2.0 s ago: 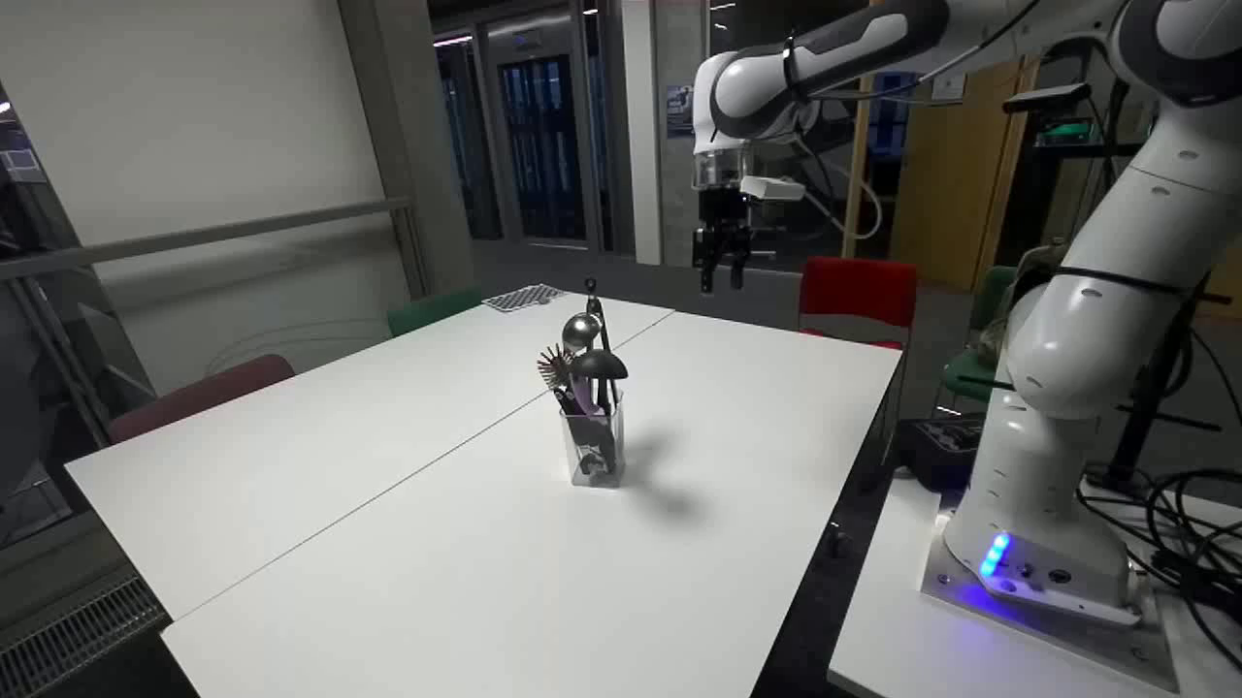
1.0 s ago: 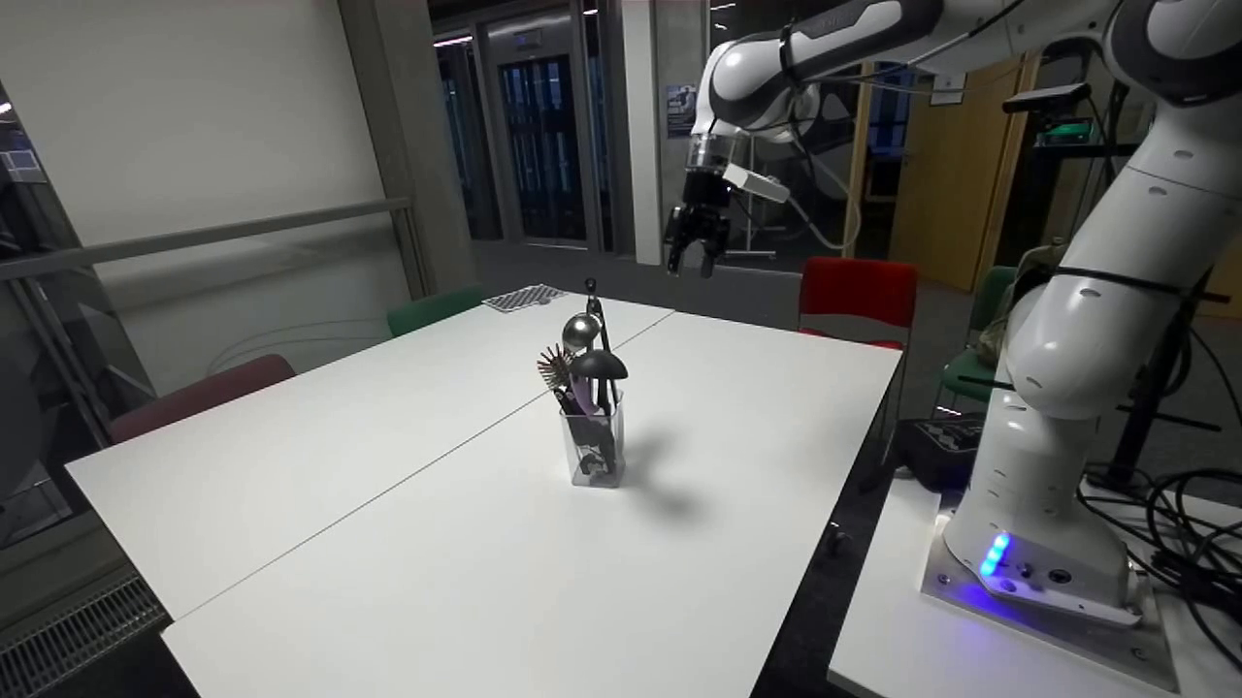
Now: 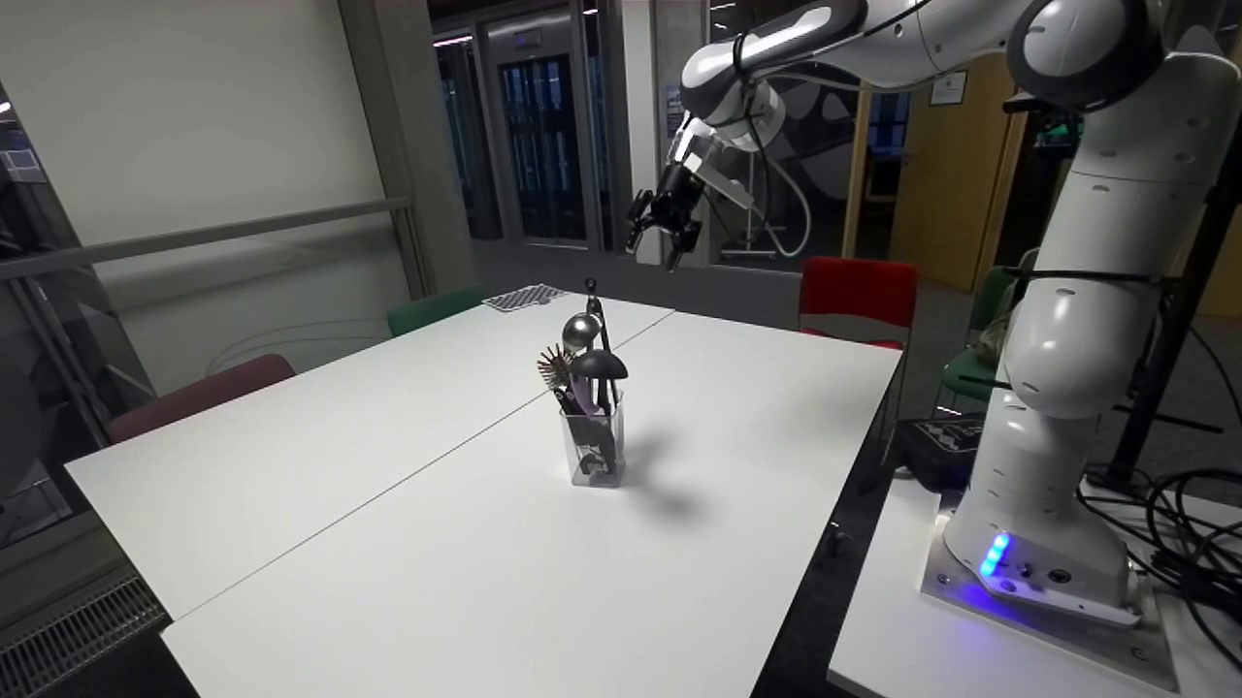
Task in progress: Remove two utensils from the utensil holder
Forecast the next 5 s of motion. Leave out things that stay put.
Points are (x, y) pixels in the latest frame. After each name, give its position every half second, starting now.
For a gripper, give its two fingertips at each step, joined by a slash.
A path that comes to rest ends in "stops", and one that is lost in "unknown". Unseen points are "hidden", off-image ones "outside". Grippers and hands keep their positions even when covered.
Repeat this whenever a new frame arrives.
gripper: (667, 270)/(632, 254) (643, 262)/(615, 238) (618, 246)/(600, 208) (640, 263)/(621, 246) (648, 252)/(637, 251) (646, 251)/(636, 251) (636, 261)/(627, 263) (613, 256)/(607, 261) (593, 263)/(590, 268) (587, 279)/(585, 283) (587, 293)/(585, 295)

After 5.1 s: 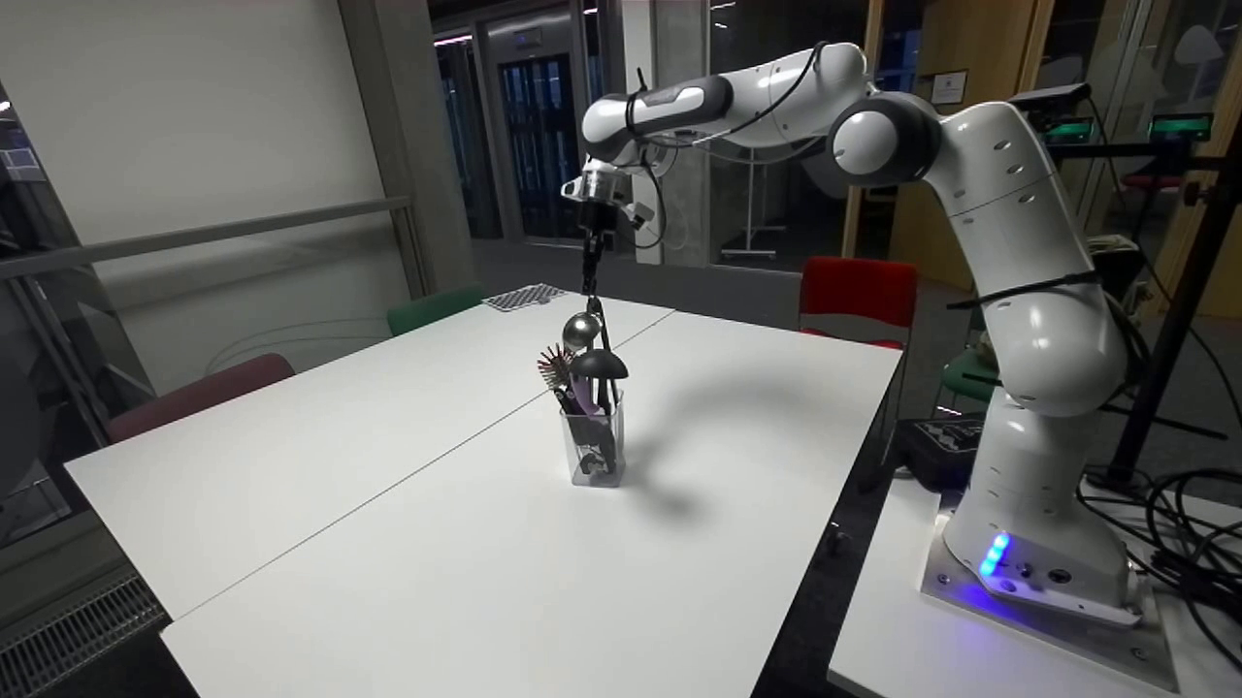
black slotted tongs: (600, 376) (600, 375) (601, 348) (602, 316) (606, 283) (614, 270) (613, 289) (611, 319) (619, 343) (630, 360) (631, 371)
gripper: (587, 294)/(586, 296) (588, 296)/(588, 297) (594, 279)/(594, 280) (593, 250)/(593, 251) (597, 222)/(597, 223) (610, 203)/(609, 204) (612, 226)/(611, 226) (620, 246)/(617, 246) (633, 271)/(628, 271) (651, 291)/(645, 290) (666, 317)/(660, 316)

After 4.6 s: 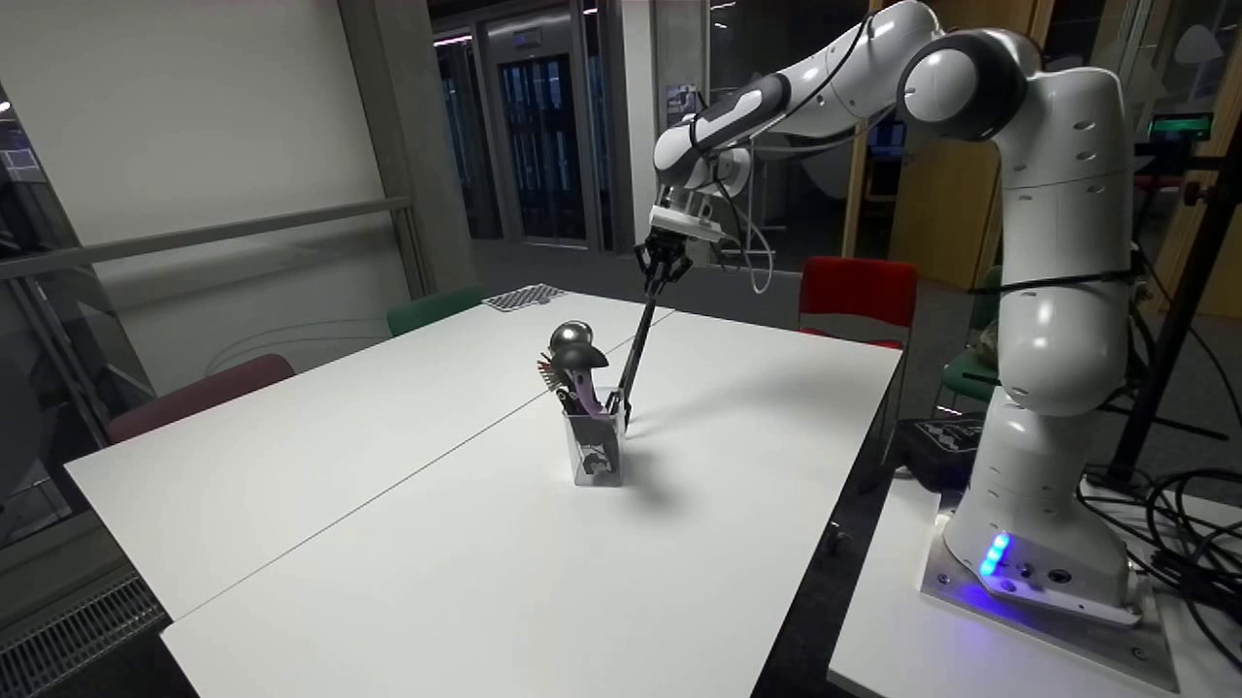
black slotted tongs: (633, 363) (631, 373) (634, 386) (657, 384) (692, 371) (727, 358) (731, 338) (728, 320) (677, 320) (654, 342) (636, 356)
gripper: (654, 296)/(648, 295) (669, 322)/(663, 320) (683, 341)/(676, 340) (691, 341)/(685, 340) (700, 305)/(693, 303) (749, 285)/(742, 286) (805, 253)/(797, 256) (742, 242)/(736, 244) (702, 251)/(696, 252) (678, 277)/(672, 278) (665, 304)/(659, 304)

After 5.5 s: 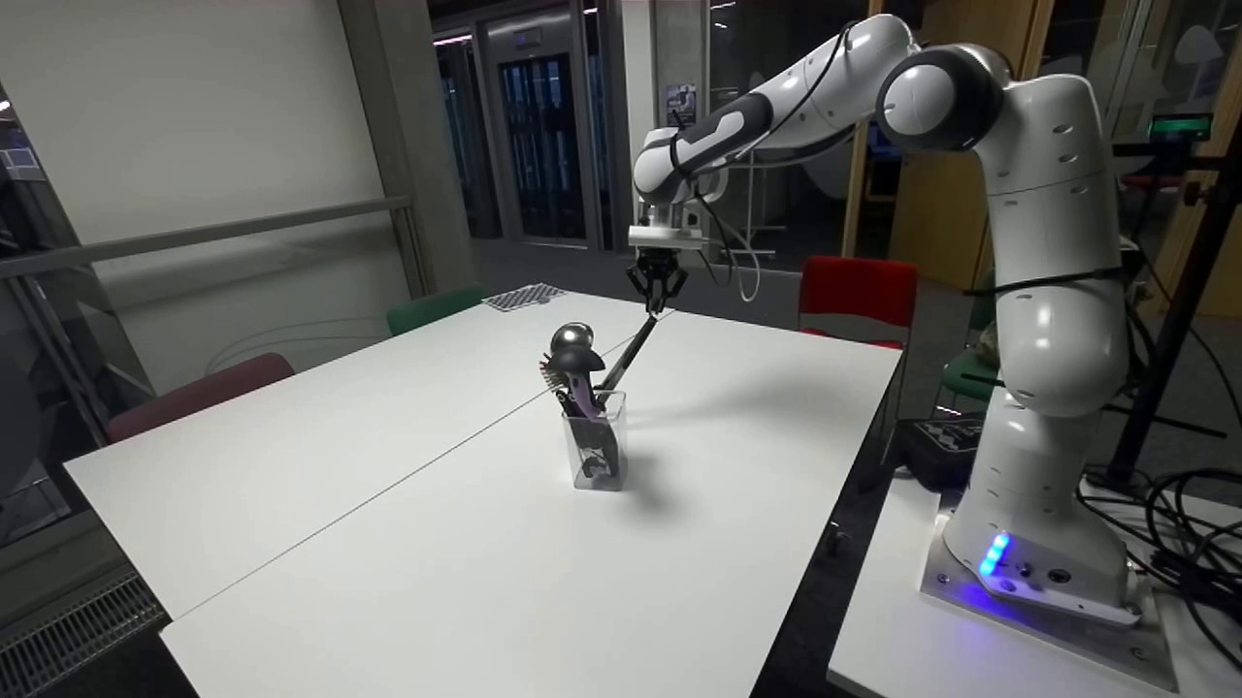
black slotted tongs: (621, 366) (621, 366) (621, 366) (621, 370) (623, 386) (626, 406) (629, 423) stops
gripper: (658, 315)/(652, 315) (657, 317)/(651, 316) (657, 317)/(651, 316) (660, 318)/(654, 318) (682, 337)/(676, 338) (703, 358)/(683, 361) (717, 364)/(678, 370) (681, 353)/(641, 348) (663, 344)/(624, 329) (672, 336)/(631, 317) (672, 336)/(631, 317)

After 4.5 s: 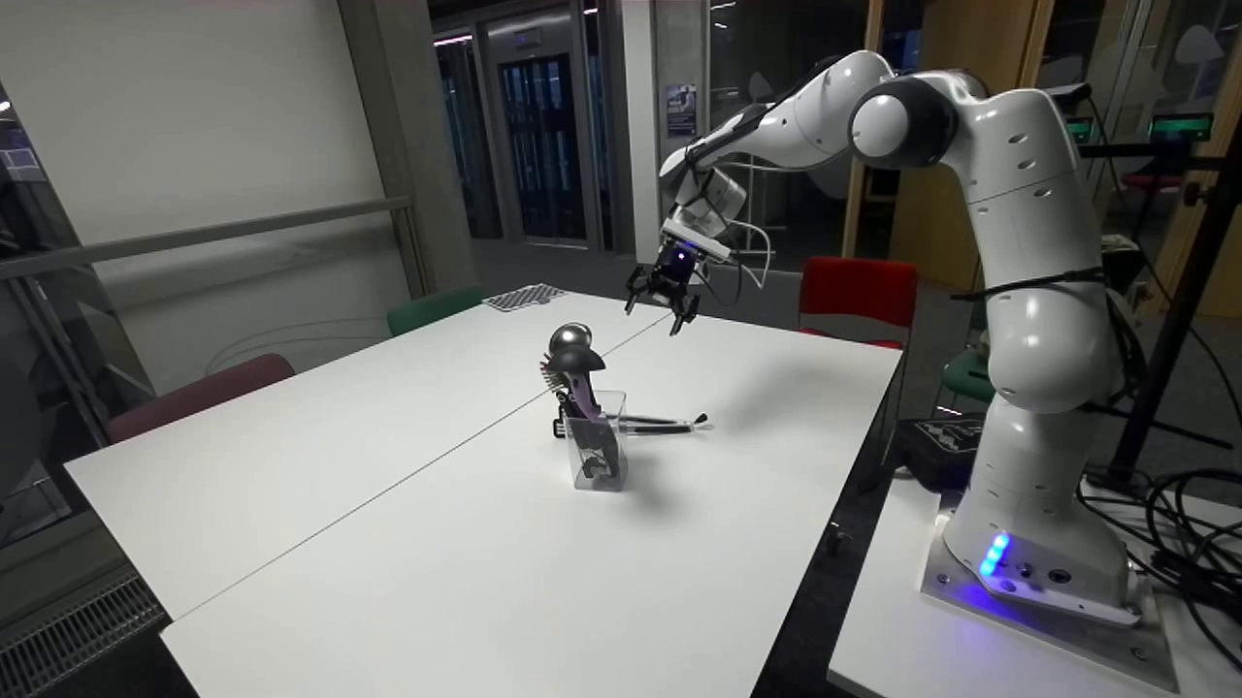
gripper: (672, 336)/(631, 317) (672, 336)/(631, 317) (646, 335)/(609, 315) (616, 312)/(580, 289) (603, 318)/(569, 295) (594, 324)/(562, 299) (594, 326)/(562, 300) (588, 329)/(556, 306) (571, 331)/(544, 309) (572, 348)/(547, 323) (595, 357)/(565, 333)

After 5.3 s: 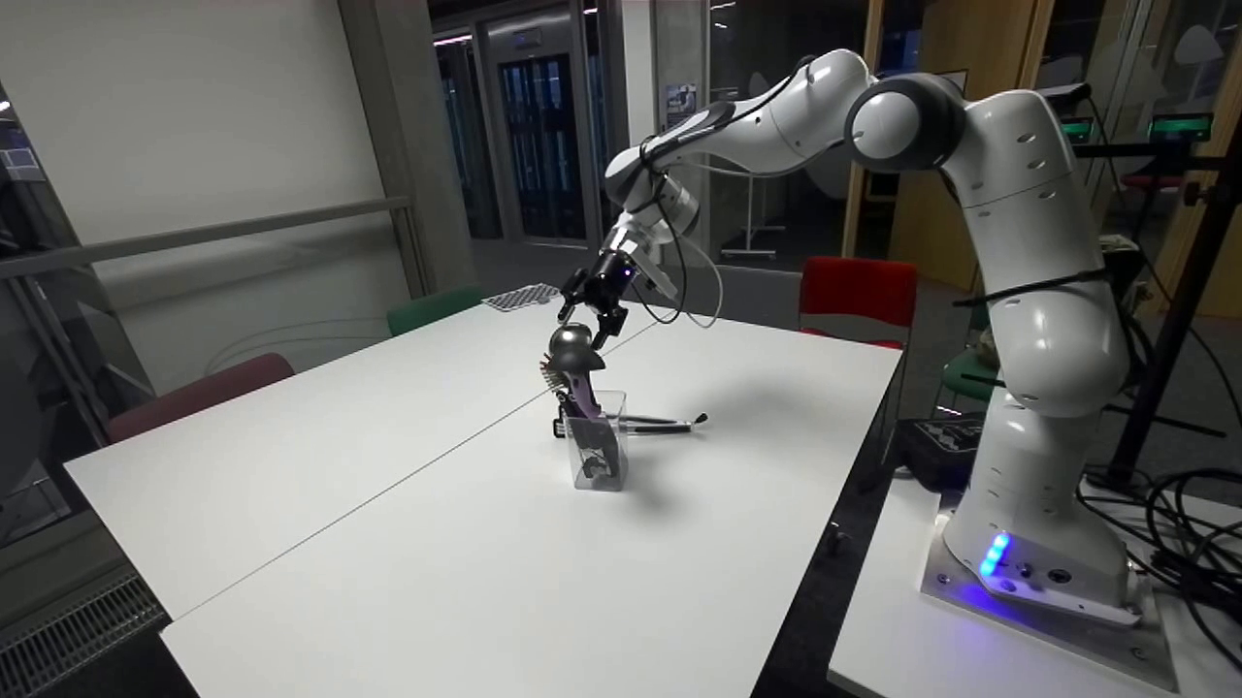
shiny steel ladle: (582, 388) (582, 388) (580, 388) (580, 388) (580, 388) (580, 388) (580, 388) (579, 385) (577, 380) (581, 372) (590, 361)
clear utensil holder: (596, 440) (596, 440) (596, 440) (596, 440) (596, 440) (596, 440) (596, 440) (596, 440) (597, 437) (612, 428) (639, 421)
black ladle: (586, 392) (586, 392) (586, 391) (588, 390) (588, 390) (588, 390) (588, 390) (588, 390) (591, 386) (611, 378) (642, 372)
bristled brush: (572, 405) (572, 405) (572, 405) (572, 405) (572, 405) (572, 405) (572, 405) (572, 405) (573, 404) (590, 394) (619, 382)
purple-handled utensil: (592, 421) (592, 421) (592, 421) (592, 421) (592, 421) (592, 421) (592, 421) (592, 421) (595, 416) (615, 406) (642, 397)
gripper: (594, 351)/(563, 327) (576, 341)/(550, 319) (561, 336)/(552, 327) (567, 338)/(548, 321) (569, 344)/(542, 318) (567, 349)/(541, 322) (575, 354)/(549, 330) (576, 339)/(551, 315) (568, 331)/(555, 319) (558, 329)/(555, 326) (556, 310)/(554, 309)

